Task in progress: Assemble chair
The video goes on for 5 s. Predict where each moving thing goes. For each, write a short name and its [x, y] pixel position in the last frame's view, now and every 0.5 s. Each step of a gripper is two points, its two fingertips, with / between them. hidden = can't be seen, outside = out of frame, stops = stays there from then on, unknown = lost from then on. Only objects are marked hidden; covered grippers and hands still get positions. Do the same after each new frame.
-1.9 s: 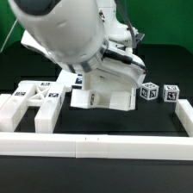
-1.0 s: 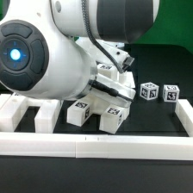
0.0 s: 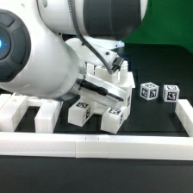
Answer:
gripper: [67, 80]/[96, 91] [61, 77]/[92, 87] [61, 86]/[95, 93] [57, 84]/[92, 89] [44, 86]/[80, 86] [31, 96]/[67, 93] [29, 100]/[65, 97] [25, 111]/[61, 108] [23, 112]/[59, 110] [23, 117]/[59, 116] [24, 117]/[60, 116]

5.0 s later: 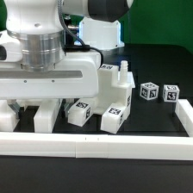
white chair seat with two legs: [102, 98] [106, 97] [108, 96] stops
white chair backrest: [34, 103] [34, 103] [36, 103] [41, 100] [37, 83] [36, 70] [36, 57] [45, 47] [59, 44] [96, 34] [102, 36]
gripper: [24, 117]/[60, 116] [30, 118]/[64, 117] [44, 119]/[59, 118] [51, 117]/[66, 117] [45, 93]/[61, 93] [45, 86]/[61, 86] [41, 74]/[56, 74] [49, 61]/[64, 61] [60, 54]/[73, 56] [93, 44]/[107, 46] [102, 46]/[116, 48]

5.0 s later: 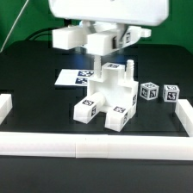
white chair seat with two legs: [108, 96] [108, 96] [108, 96] [108, 96] [108, 96] [108, 96] [108, 96] [108, 97] [107, 97] [104, 97] [99, 97]
white chair backrest: [102, 36] [106, 45] [109, 49] [111, 49] [114, 50] [114, 50] [115, 50] [115, 51] [113, 55] [108, 62] [103, 70]
gripper: [102, 46]/[116, 48] [108, 56]/[124, 58] [113, 59]/[128, 60] [115, 59]/[130, 61] [117, 60]/[133, 61] [117, 60]/[132, 62] [118, 61]/[133, 63] [118, 62]/[133, 63] [118, 64]/[133, 65] [112, 76]/[127, 77] [108, 83]/[123, 85]

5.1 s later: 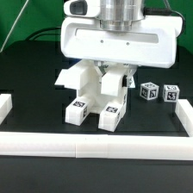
gripper: [108, 83]/[123, 85] [103, 83]/[127, 86] [98, 83]/[132, 87] [98, 80]/[132, 84] [102, 56]/[137, 59] [130, 42]/[165, 45] [136, 39]/[170, 42] [157, 45]/[189, 49] [168, 56]/outside [172, 65]/outside [165, 73]/outside

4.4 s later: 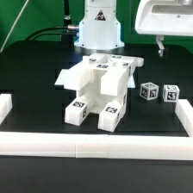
white chair seat with two legs: [98, 97] [98, 97] [98, 97] [98, 97] [98, 97] [98, 97] [91, 102] [84, 106] [82, 107] [77, 107] [77, 107]
white chair backrest: [102, 72] [102, 72] [102, 72] [102, 72] [102, 72] [102, 72] [96, 76] [90, 79] [89, 80] [87, 81] [88, 81]
gripper: [169, 59]/outside [167, 72]/outside [165, 72]/outside [163, 71]/[191, 74] [158, 72]/[185, 74] [146, 73]/[172, 75] [137, 75]/[165, 77] [136, 79]/[165, 81] [140, 78]/[169, 80] [162, 88]/outside [169, 90]/outside

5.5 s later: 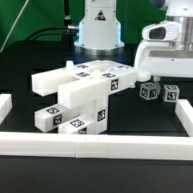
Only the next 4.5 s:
white cube nut with markers: [171, 93] [171, 93] [171, 93] [171, 93] [165, 68] [150, 61] [134, 57] [119, 57] [103, 57] [96, 61]
gripper: [164, 95]/outside [159, 95]/[188, 97] [162, 95]/[182, 97] [165, 94]/[178, 95] [156, 67]/[170, 68] [138, 59]/[154, 59] [118, 52]/[135, 52] [114, 53]/[131, 53] [92, 59]/[110, 59] [86, 64]/[103, 64]

